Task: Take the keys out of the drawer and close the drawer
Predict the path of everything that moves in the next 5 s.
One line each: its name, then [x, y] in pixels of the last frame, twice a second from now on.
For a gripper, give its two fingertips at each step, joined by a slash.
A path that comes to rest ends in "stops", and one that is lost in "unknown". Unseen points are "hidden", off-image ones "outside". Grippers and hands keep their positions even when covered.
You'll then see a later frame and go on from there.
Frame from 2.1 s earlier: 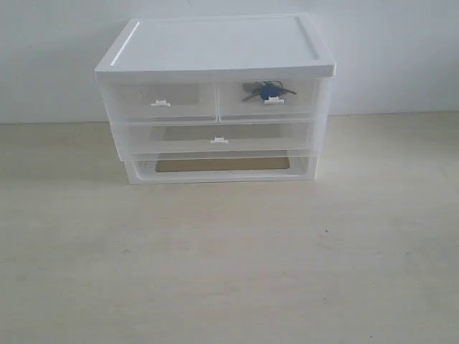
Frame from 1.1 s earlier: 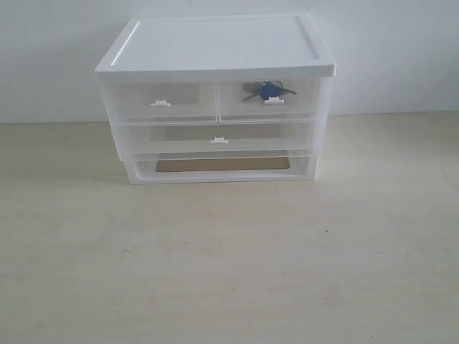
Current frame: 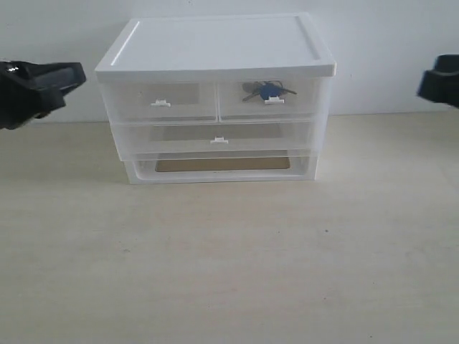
bunch of keys with blue fob: [268, 91] [268, 91] hidden hidden hidden hidden hidden hidden hidden hidden [275, 119]
small clear plastic drawer: [270, 97] [270, 97] [270, 97] [270, 97] [270, 97] [270, 97] [270, 97] [273, 103] [277, 114] [276, 115] [281, 118]
robot's left gripper: [72, 70]/[77, 70] [122, 112]/[141, 136] [121, 99]/[142, 123] [120, 99]/[141, 123] [120, 99]/[141, 123] [120, 98]/[141, 122] [119, 98]/[141, 122] [118, 97]/[140, 121] [134, 101]/[147, 116] [162, 94]/[164, 96] [166, 95]/[168, 97]
robot's right gripper: [452, 63]/[455, 63] [292, 119]/[316, 99] [279, 116]/[288, 87] [271, 114]/[276, 87] [268, 114]/[269, 102] [271, 118]/[271, 99] [274, 107]/[274, 106] [275, 118]/[275, 117] [271, 135]/[271, 134] [273, 132]/[273, 131] [273, 160]/[273, 160]

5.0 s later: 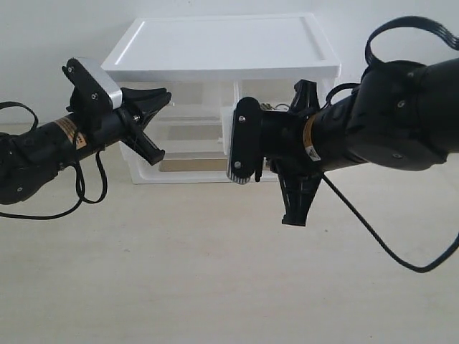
bunch of keys with blue fob: [275, 119] [275, 119] [277, 119] [278, 119] [279, 124] [279, 135] [278, 143] [278, 143] [278, 143] [281, 140] [277, 134]
small clear plastic drawer: [281, 118] [281, 118] [283, 118] [284, 117] [284, 120] [283, 130] [283, 137] stops
robot's right gripper: [273, 160]/[273, 160] [268, 112]/[287, 69] [264, 101]/[275, 71] [260, 130]/[268, 99] [262, 129]/[262, 124] [257, 138]/[257, 136] [251, 156]/[257, 127] [245, 90]/[258, 61] [252, 129]/[266, 109] [269, 146]/[281, 125] [267, 139]/[271, 130]

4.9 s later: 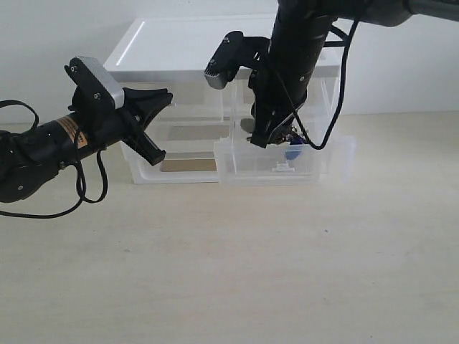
bunch of keys with blue fob: [277, 137] [277, 124] [269, 126] [249, 151] [228, 176] [214, 252] [244, 282] stops
small clear plastic drawer: [283, 139] [283, 138] [284, 137] [284, 137] [284, 137] [284, 137] [284, 137] [284, 133] [280, 106] [276, 97] [276, 97]
robot's right gripper: [267, 140]/[271, 131] [274, 108]/[274, 108] [269, 85]/[269, 85] [235, 47]/[235, 47] [193, 128]/[193, 127] [208, 222]/[208, 221] [229, 200]/[234, 186] [266, 170]/[266, 170] [273, 104]/[273, 104] [253, 108]/[253, 108] [243, 110]/[243, 110]

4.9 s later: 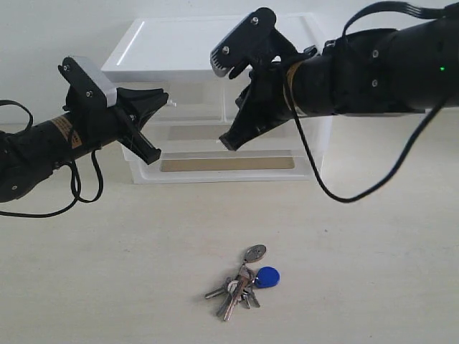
robot's left gripper: [163, 95]/[165, 97] [164, 96]/[165, 97] [125, 47]/[127, 49] outside outside outside outside outside outside outside outside
robot's right gripper: [243, 101]/[243, 101] [287, 109]/[287, 109] outside [430, 21]/[430, 21] outside outside stops

